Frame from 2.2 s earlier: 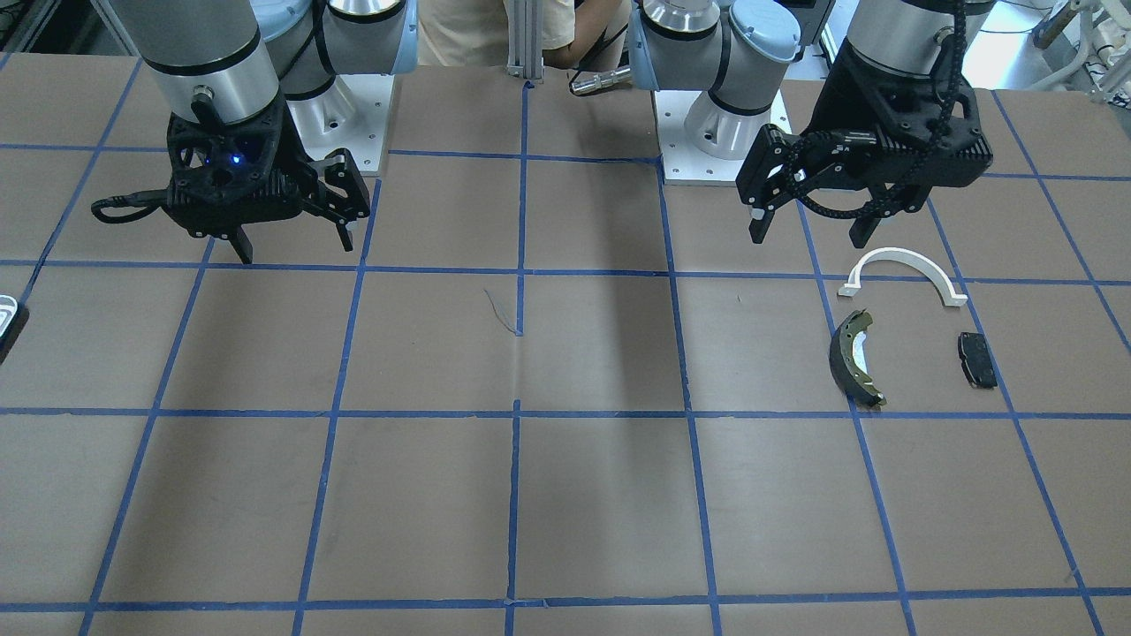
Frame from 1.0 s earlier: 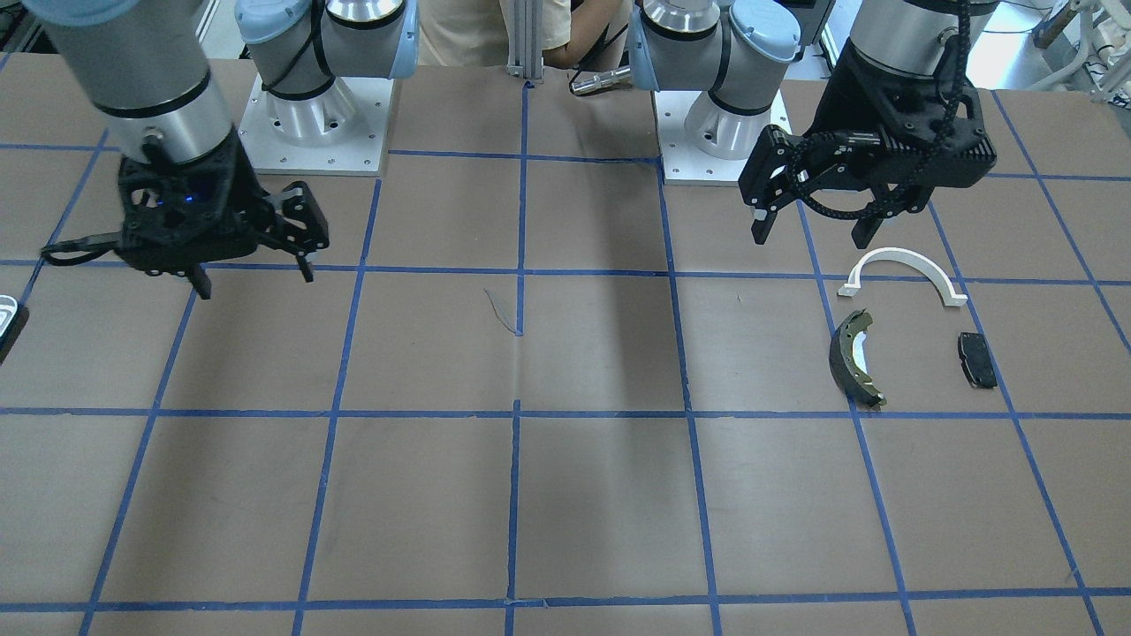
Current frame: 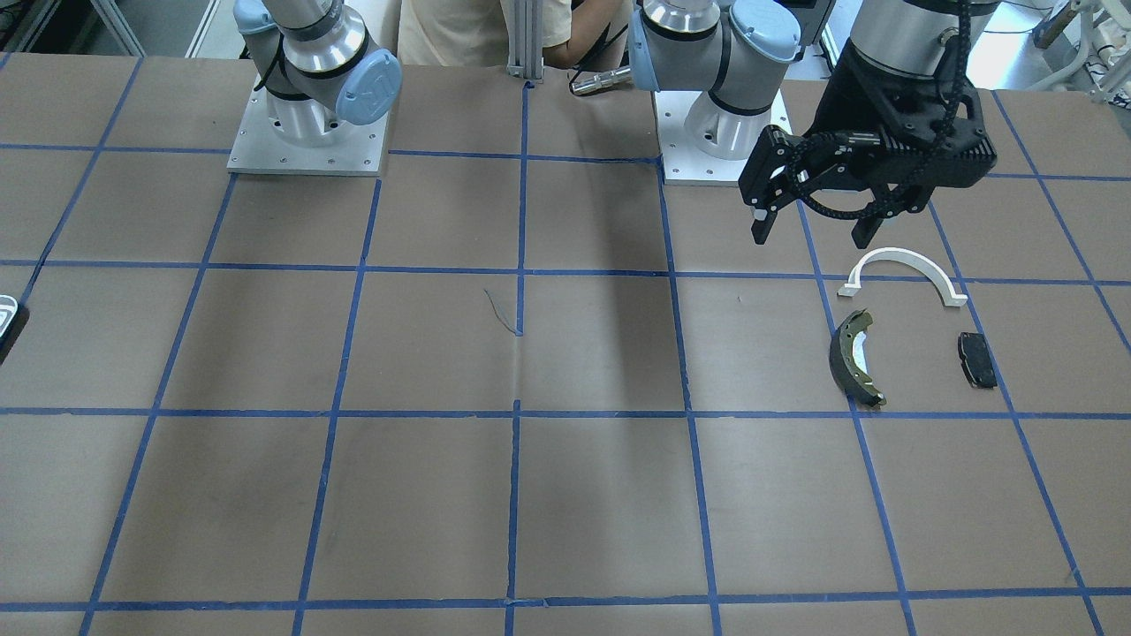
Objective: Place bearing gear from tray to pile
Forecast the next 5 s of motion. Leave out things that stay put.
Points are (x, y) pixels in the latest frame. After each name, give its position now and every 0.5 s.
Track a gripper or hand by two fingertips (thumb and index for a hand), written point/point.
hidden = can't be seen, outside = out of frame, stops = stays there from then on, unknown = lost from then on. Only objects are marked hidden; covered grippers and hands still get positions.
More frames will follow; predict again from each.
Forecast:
robot's right gripper: outside outside outside outside outside outside outside outside (86, 385)/(63, 387) (317, 369)/(296, 370) (496, 367)/(479, 366)

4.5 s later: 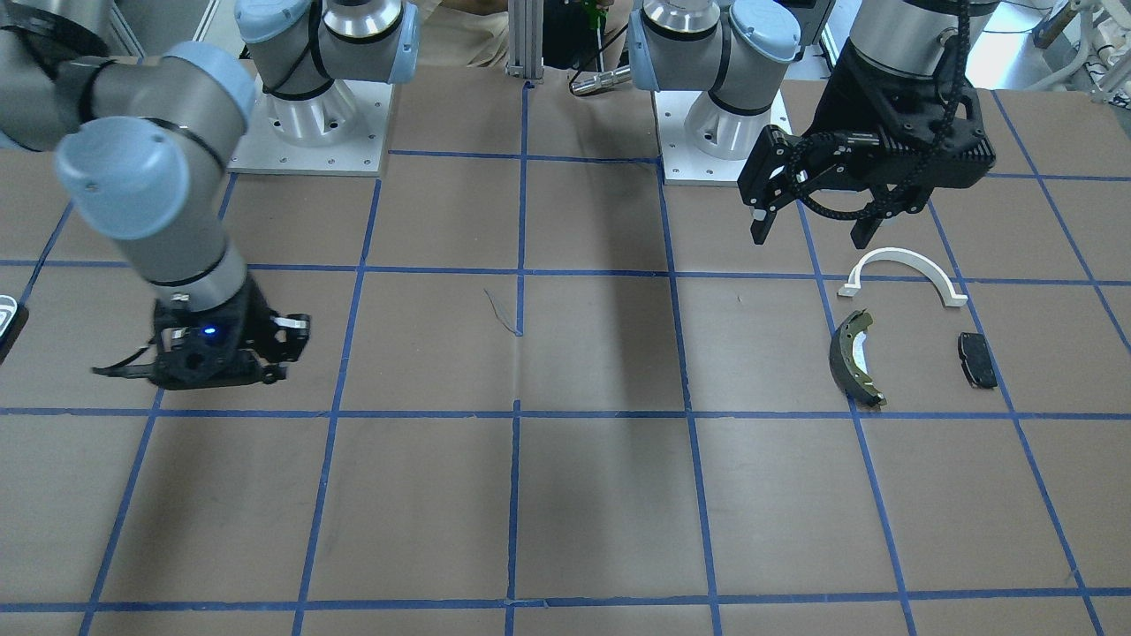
robot's left gripper: (851, 244)/(759, 239) (851, 244)/(759, 239) (850, 244)/(759, 240) (844, 250)/(753, 246) (723, 277)/(646, 276) (624, 335)/(562, 334) (584, 359)/(525, 359) (579, 366)/(520, 365) (566, 367)/(533, 366) (558, 365)/(542, 365) (588, 364)/(571, 364)
robot's right gripper: (317, 369)/(296, 370) (496, 367)/(479, 366) (547, 357)/(530, 356) (530, 375)/(478, 374) (376, 371)/(296, 385) (146, 383)/(54, 404) (8, 355)/outside outside outside outside outside

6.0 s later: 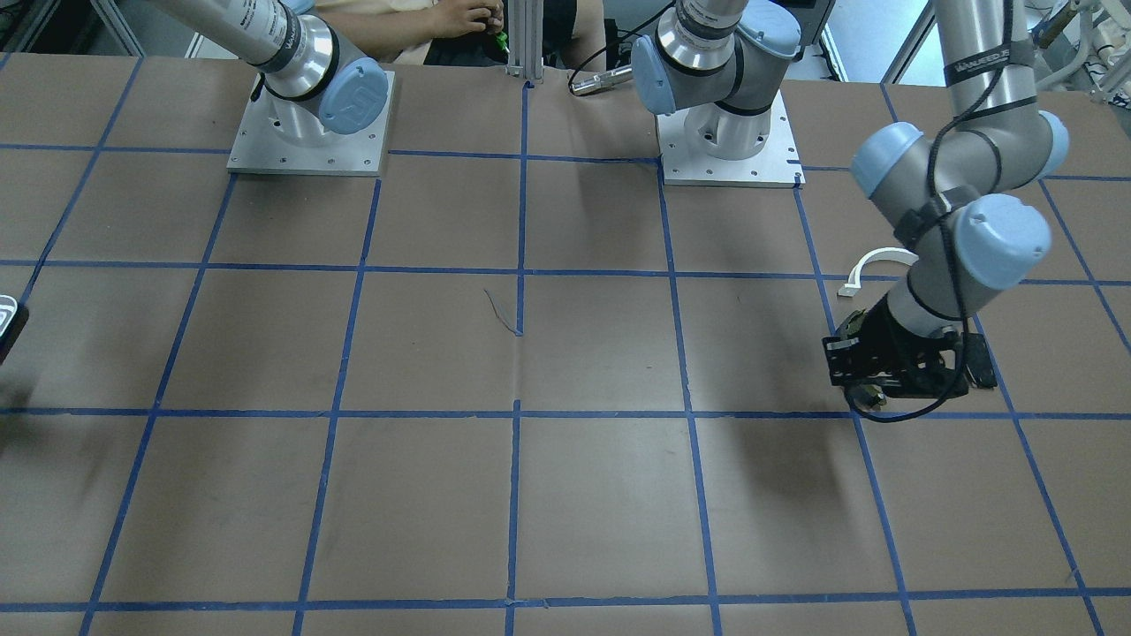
human hand on the right: (489, 5)/(502, 18) (492, 5)/(504, 17) (495, 5)/(506, 16) (498, 7)/(508, 17) (508, 11)/(517, 21) (548, 7)/(557, 18) (549, 8)/(558, 18) (549, 9)/(560, 19) (550, 7)/(560, 16) stops
robot's left gripper: (872, 378)/(856, 378) (929, 362)/(914, 360) (935, 359)/(906, 355) (964, 360)/(902, 350) (913, 302)/(840, 302) (811, 243)/(728, 244) (792, 232)/(710, 232) (783, 239)/(701, 237) (656, 287)/(583, 283) (579, 339)/(516, 335) (573, 349)/(513, 352)
robot's right gripper: outside outside outside (195, 382)/(177, 391) (393, 364)/(375, 368) (530, 337)/(514, 339) (553, 347)/(532, 350) (484, 361)/(415, 368) (361, 337)/(282, 346) (339, 282)/(249, 288) (328, 268)/(236, 269)

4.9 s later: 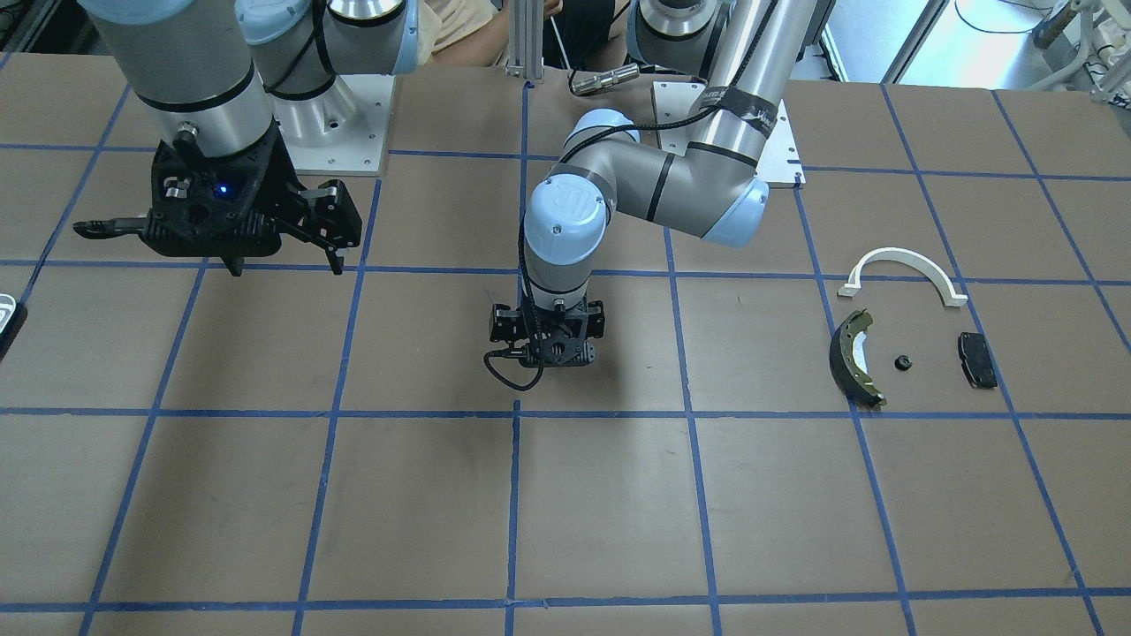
human hand on the right: (550, 2)/(560, 7) (551, 2)/(561, 8) (551, 2)/(562, 9) (553, 2)/(563, 7) (557, 2)/(567, 7) (561, 2)/(572, 7) (576, 5)/(588, 8) (594, 9)/(608, 9) (600, 9)/(614, 9) (605, 9)/(619, 9) (609, 8)/(623, 9)
robot's left gripper: (573, 347)/(513, 349) (568, 362)/(512, 365) (553, 359)/(532, 361) (559, 351)/(543, 352) (650, 305)/(633, 307) (800, 294)/(783, 293) (927, 323)/(911, 319) (963, 359)/(947, 354) (951, 357)/(936, 353) (968, 361)/(924, 348) (991, 361)/(927, 346)
robot's right gripper: (333, 271)/(242, 273) (303, 260)/(208, 259) (279, 256)/(185, 252) (284, 249)/(192, 242) (299, 247)/(210, 235) stops

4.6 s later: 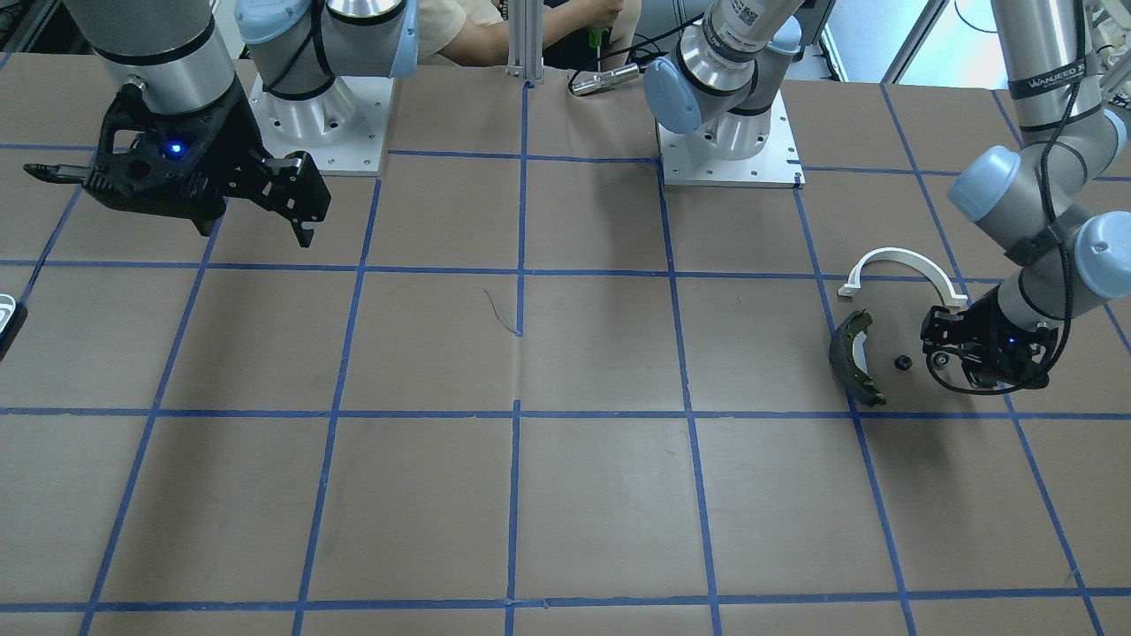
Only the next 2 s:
robot's left gripper: (977, 361)/(921, 345) (996, 359)/(929, 345) (946, 295)/(865, 300) (834, 244)/(752, 253) (799, 265)/(712, 266)

